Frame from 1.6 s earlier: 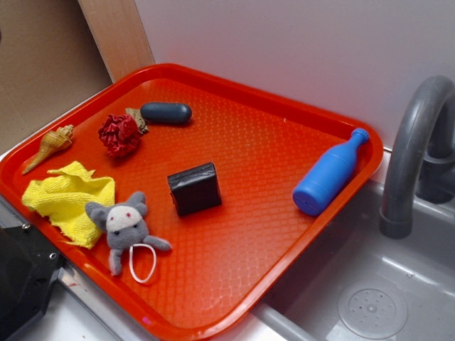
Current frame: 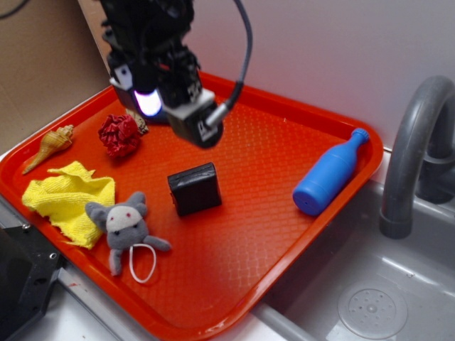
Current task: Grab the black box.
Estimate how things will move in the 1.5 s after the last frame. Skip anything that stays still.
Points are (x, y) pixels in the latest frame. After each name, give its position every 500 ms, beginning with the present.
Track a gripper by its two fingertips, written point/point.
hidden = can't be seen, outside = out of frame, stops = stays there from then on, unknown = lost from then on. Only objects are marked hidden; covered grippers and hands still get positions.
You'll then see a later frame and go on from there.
robot's right gripper: (158, 111)/(201, 130) (185, 106)/(205, 142) (170, 146)/(180, 186) (184, 174)/(195, 217)

